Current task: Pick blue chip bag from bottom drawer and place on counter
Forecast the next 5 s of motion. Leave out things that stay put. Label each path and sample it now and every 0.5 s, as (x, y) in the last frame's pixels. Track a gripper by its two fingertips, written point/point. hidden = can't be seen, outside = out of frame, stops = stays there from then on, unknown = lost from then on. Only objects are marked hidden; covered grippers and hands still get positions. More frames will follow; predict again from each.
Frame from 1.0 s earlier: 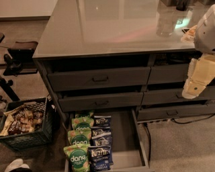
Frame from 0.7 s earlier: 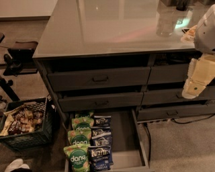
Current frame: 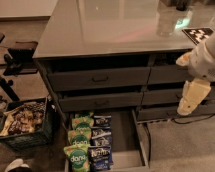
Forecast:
white gripper with yellow fingers: (177, 62)/(182, 113) (170, 63)/(179, 115) (165, 74)/(171, 124) (155, 92)/(158, 137) (145, 110)/(145, 150) (137, 123)/(136, 159) (134, 125)/(134, 160) (125, 130)/(125, 161) (118, 132)/(118, 162) (116, 133)/(116, 162) (113, 135)/(111, 163)

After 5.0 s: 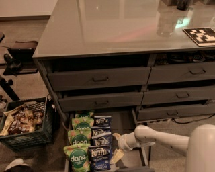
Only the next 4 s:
blue Kettle chip bag: (100, 159) (100, 159) (100, 159) (100, 159) (99, 159) (99, 159) (100, 159) (102, 154) (103, 148)
white gripper with yellow fingers: (113, 135)/(111, 163) (109, 135)/(108, 164) (106, 137)/(107, 165) (103, 141)/(104, 166) (101, 145)/(102, 161) (101, 148)/(100, 157) (101, 150)/(100, 156) (105, 145)/(104, 152) (109, 140)/(108, 147)

